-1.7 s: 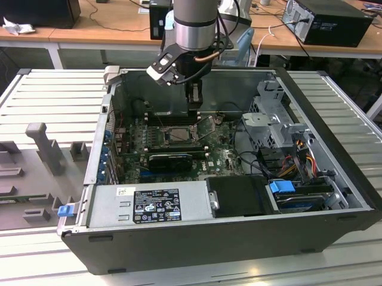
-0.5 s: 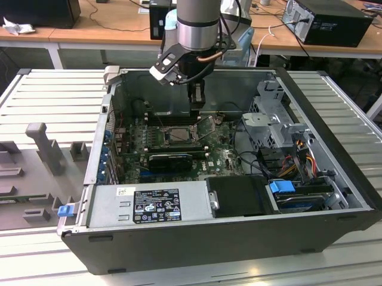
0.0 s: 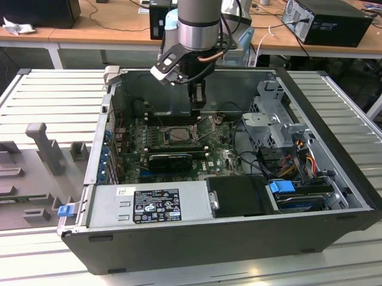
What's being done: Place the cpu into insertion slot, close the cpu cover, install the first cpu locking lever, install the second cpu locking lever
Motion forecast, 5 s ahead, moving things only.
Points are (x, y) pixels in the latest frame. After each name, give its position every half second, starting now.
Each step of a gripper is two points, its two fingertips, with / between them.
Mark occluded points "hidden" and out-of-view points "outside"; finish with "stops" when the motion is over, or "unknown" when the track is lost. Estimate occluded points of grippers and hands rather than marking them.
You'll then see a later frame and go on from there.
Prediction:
gripper: (195, 122)/(195, 122) (196, 122)/(196, 122) (196, 122)/(196, 122) (197, 122)/(197, 122) (197, 122)/(197, 122) (198, 122)/(198, 122) (203, 122)/(203, 122) (211, 122)/(210, 122) (216, 124)/(216, 124) (220, 125)/(220, 125) (222, 127)/(222, 126)

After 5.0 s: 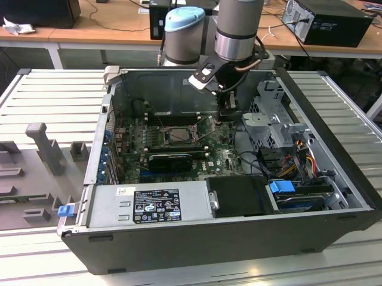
gripper: (222, 127)/(222, 126) (221, 129)/(221, 129) (218, 129)/(218, 129) (216, 129)/(216, 129) (215, 129)/(215, 129) (213, 129)/(213, 129) (212, 130)/(212, 129) stops

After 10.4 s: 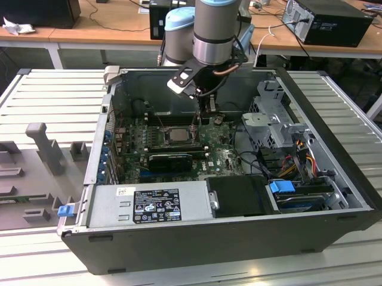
gripper: (204, 130)/(204, 130) (203, 130)/(203, 130) (201, 130)/(201, 130) (200, 130)/(200, 130) (199, 130)/(199, 130) (198, 130)/(198, 130) stops

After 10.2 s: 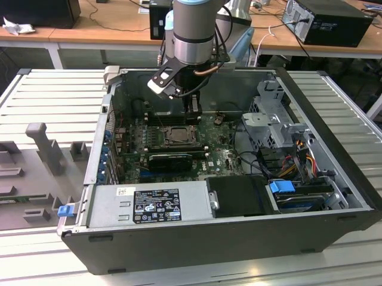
metal CPU cover: (189, 126) (186, 128) (184, 130) (182, 133) (180, 135) stops
gripper: (189, 131)/(189, 130) (186, 131)/(186, 131) (181, 133)/(181, 132) (179, 133)/(179, 132) (176, 133)/(176, 133) (176, 133)/(176, 133) (176, 132)/(176, 132) (176, 132)/(176, 132) (176, 129)/(176, 129) (176, 124)/(176, 124) (176, 123)/(176, 123)

